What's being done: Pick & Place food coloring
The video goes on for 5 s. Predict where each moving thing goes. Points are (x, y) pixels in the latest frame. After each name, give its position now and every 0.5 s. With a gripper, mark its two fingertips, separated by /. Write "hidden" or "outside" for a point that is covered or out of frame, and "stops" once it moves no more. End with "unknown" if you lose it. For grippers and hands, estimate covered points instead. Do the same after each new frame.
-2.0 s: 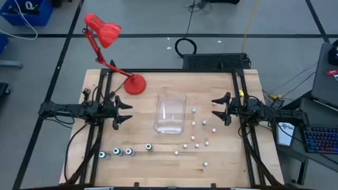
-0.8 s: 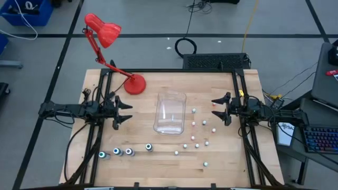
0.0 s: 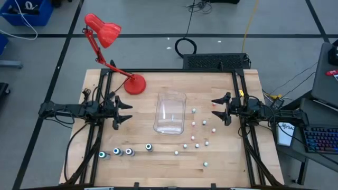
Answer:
robot's right gripper: (210, 112)/(211, 102) (210, 112)/(211, 102) (210, 112)/(211, 102) (214, 105)/(214, 96) (212, 105)/(213, 97) (215, 98)/(221, 92) (213, 97)/(221, 89) (212, 101)/(220, 95) (211, 104)/(218, 98) stops

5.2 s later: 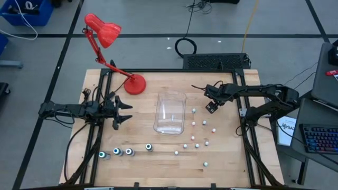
robot's right gripper: (213, 104)/(218, 99) (211, 104)/(217, 99) (211, 105)/(217, 100) (211, 104)/(217, 100) (212, 104)/(217, 99) (212, 102)/(215, 100) (213, 103)/(216, 100) (214, 102)/(215, 101) (210, 99)/(211, 98) (189, 89)/(190, 88) (171, 97)/(172, 96)

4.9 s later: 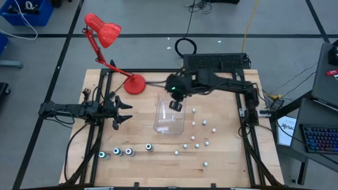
robot's right gripper: (172, 95)/(173, 93) (169, 107)/(170, 106) (166, 110)/(166, 109) (164, 112)/(164, 111) (161, 111)/(161, 110) (164, 112)/(164, 111) (167, 113)/(167, 111) (165, 115)/(165, 110) (163, 111)/(164, 106) (180, 112)/(182, 106) (193, 113)/(197, 107)

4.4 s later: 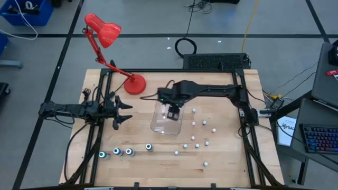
robot's right gripper: (174, 110)/(176, 104) (194, 114)/(198, 108) (193, 111)/(197, 105) (191, 111)/(195, 106) (191, 112)/(195, 107) (190, 111)/(194, 106) (192, 110)/(195, 105) (192, 111)/(196, 106) (192, 111)/(195, 106) (192, 111)/(195, 106) (192, 111)/(193, 109)

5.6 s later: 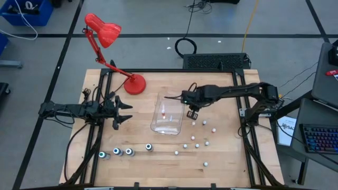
robot's right gripper: (192, 105)/(193, 103) (179, 95)/(179, 93) (171, 106)/(171, 104) (169, 112)/(170, 111) (170, 113)/(170, 112) (170, 116)/(170, 111) (171, 111)/(172, 106) (193, 116)/(195, 110) (202, 119)/(205, 114) (203, 123)/(205, 119) (203, 123)/(206, 119)

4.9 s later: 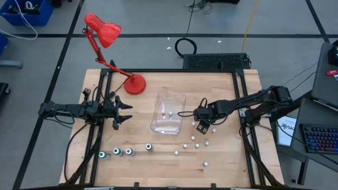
robot's right gripper: (203, 123)/(205, 119) (204, 124)/(206, 120) (202, 124)/(205, 120) (203, 123)/(206, 120) (200, 120)/(201, 119) (181, 105)/(181, 104) (171, 109)/(172, 107) (176, 113)/(176, 111) (174, 103)/(174, 102) (171, 105)/(171, 104) (174, 108)/(174, 107)

